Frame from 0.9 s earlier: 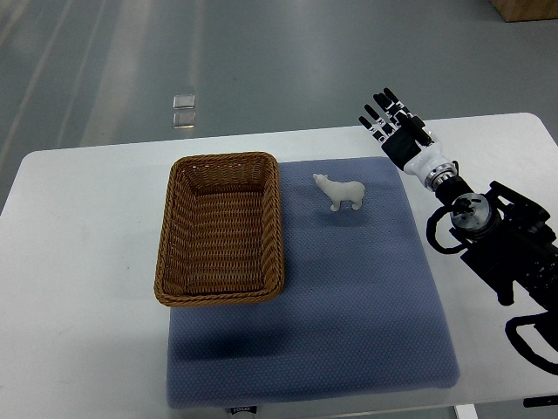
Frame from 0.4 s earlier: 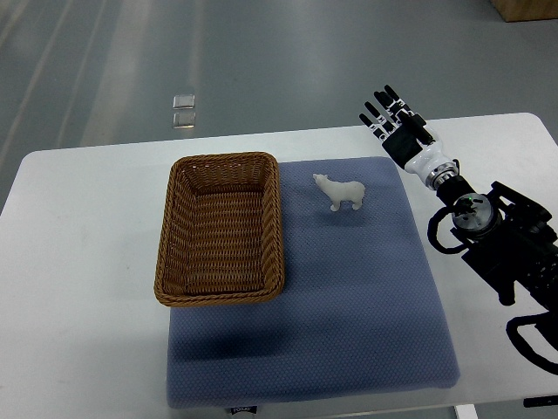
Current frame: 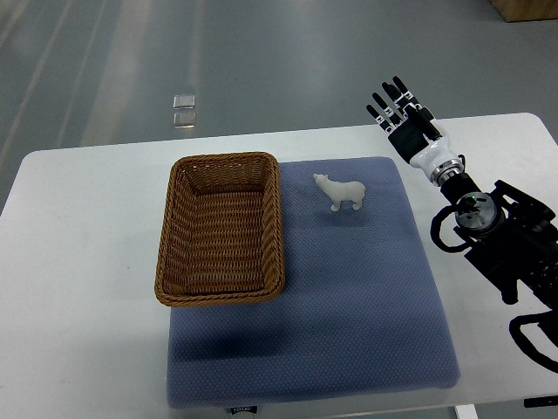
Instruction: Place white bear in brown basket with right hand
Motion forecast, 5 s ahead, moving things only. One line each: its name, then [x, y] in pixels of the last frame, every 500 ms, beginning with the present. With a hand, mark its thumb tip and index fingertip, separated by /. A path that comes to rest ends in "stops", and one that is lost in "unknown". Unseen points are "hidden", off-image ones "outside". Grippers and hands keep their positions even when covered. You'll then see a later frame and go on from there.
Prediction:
white bear figurine: [340, 191] [340, 191] [340, 191] [340, 191] [340, 191] [340, 191] [339, 182] [319, 167] [270, 143] [209, 199] [233, 206]
black and white robot hand: [427, 117]/[396, 78] [410, 131]/[361, 82] [370, 151]/[332, 102] [351, 176]/[320, 132] [348, 196]/[321, 152] [346, 208]/[324, 175] [342, 194]/[328, 168] [322, 177]/[310, 154] [277, 154]/[261, 129] [218, 210]/[200, 184] [239, 217]/[223, 192]

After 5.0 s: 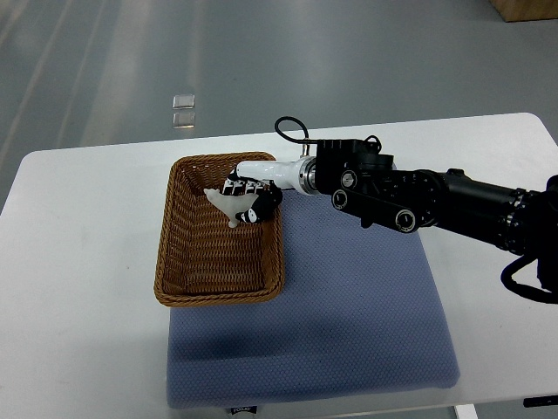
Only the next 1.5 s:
black and white robot hand: [239, 217]/[223, 192] [247, 229]/[221, 197] [252, 168]/[243, 127] [257, 107]/[266, 57]

